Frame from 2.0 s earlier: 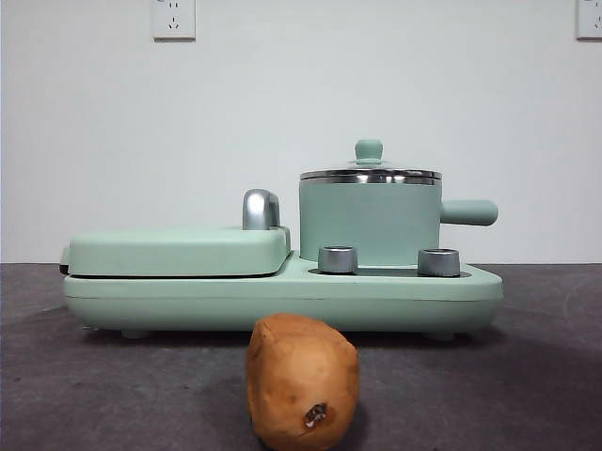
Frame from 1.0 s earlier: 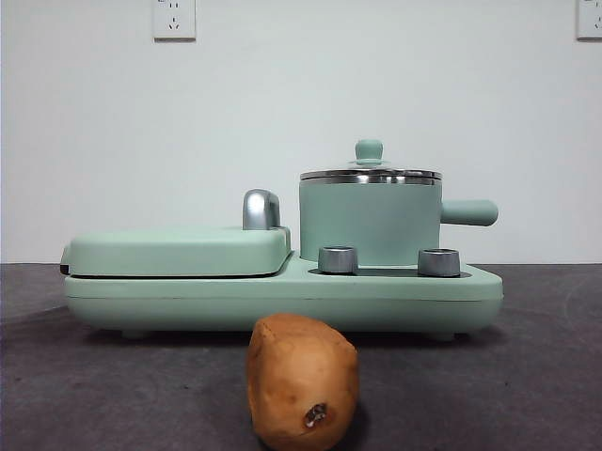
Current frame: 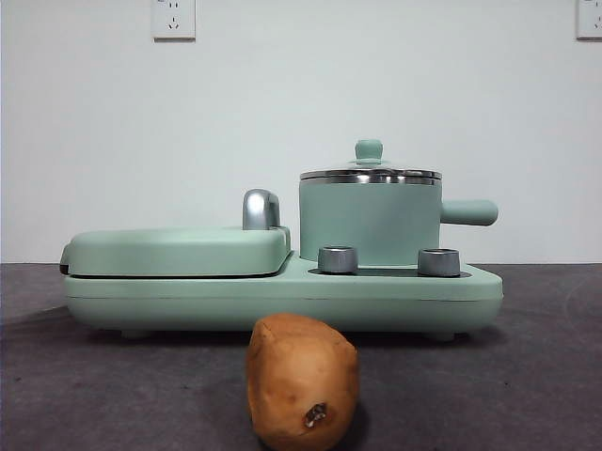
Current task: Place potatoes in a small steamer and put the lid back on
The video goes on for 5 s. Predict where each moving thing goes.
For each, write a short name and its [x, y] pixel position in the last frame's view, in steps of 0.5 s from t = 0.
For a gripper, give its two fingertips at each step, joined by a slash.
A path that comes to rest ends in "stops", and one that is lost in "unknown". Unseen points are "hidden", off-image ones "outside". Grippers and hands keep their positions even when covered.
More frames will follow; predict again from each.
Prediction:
glass lid with green knob: [371, 165] [371, 165] [371, 165] [371, 165] [371, 165] [371, 165] [370, 165] [370, 165] [370, 165] [350, 143] [286, 61]
left gripper: outside outside [215, 16]/[282, 0] [281, 61]/[346, 28] [330, 118]/[393, 96] [345, 153]/[406, 139] [348, 160]/[400, 151] [353, 158]/[387, 155] [354, 159]/[384, 156] [334, 127]/[365, 125] [266, 36]/[302, 36]

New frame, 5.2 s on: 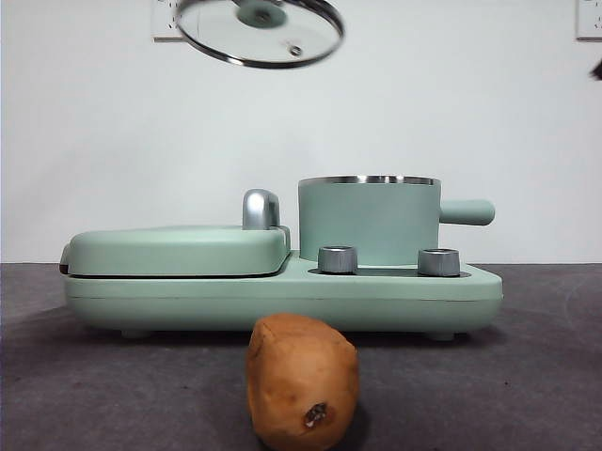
orange-brown potato: [302, 382] [302, 382] [302, 382] [302, 382] [282, 307] [326, 122] [360, 140] [375, 192] hidden hidden hidden
glass lid with green knob: [261, 28] [196, 0] hidden hidden hidden hidden hidden hidden hidden [193, 44] [306, 125]
left gripper: [239, 0]/[276, 0] outside outside outside outside outside outside outside outside outside [291, 106]/[324, 106]
right gripper: [513, 0]/[592, 75] [379, 97]/[486, 155] [251, 187]/[382, 230] [212, 348]/[357, 353] [228, 307]/[324, 292] [296, 122]/[355, 116] [337, 141]/[379, 138] [350, 195]/[389, 192] [377, 146]/[424, 150] [421, 77]/[473, 86] outside

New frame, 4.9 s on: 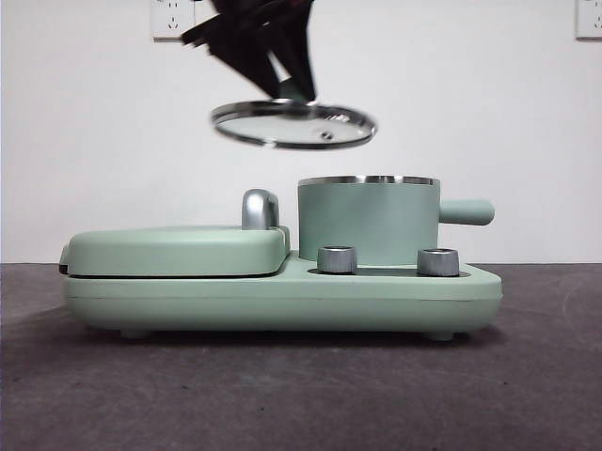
glass lid with green knob: [294, 119] [352, 145] [367, 156] [371, 164] stops
left gripper: [278, 99]/[313, 100] [337, 132]/[367, 129] [353, 143]/[383, 140] [357, 158]/[386, 156] [342, 146]/[388, 139] [243, 72]/[313, 74] [78, 0]/[156, 31] [2, 0]/[45, 29] outside outside outside

